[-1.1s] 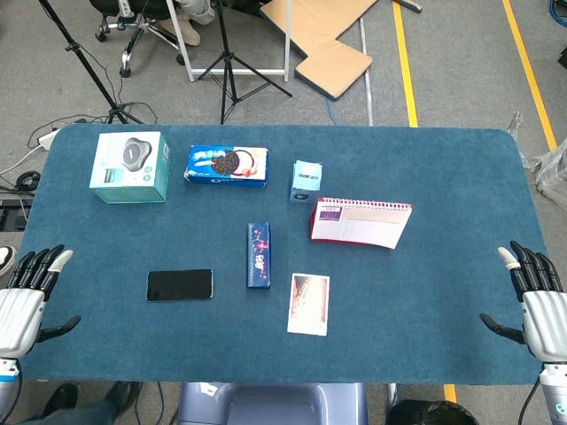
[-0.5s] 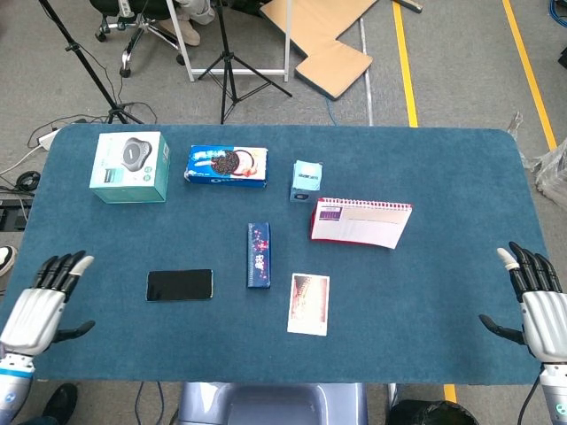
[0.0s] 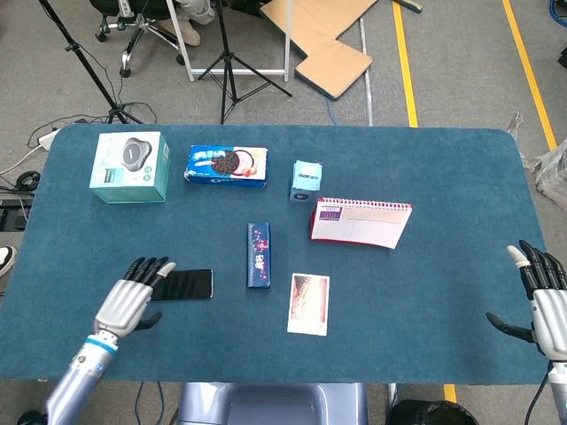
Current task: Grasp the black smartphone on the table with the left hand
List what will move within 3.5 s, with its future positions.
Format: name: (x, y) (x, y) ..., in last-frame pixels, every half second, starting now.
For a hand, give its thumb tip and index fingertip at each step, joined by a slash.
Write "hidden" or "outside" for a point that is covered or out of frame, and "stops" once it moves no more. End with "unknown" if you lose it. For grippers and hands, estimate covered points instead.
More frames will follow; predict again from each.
black smartphone: (180, 285) (180, 284) (180, 282) (179, 277) (178, 281) (174, 297) (169, 303) (172, 293)
left robot hand: (160, 313)/(175, 264) (178, 305)/(191, 258) (184, 300)/(196, 257) (181, 295)/(194, 259) (180, 298)/(195, 265) (175, 314)/(191, 283) (169, 316)/(185, 289) (171, 298)/(188, 276)

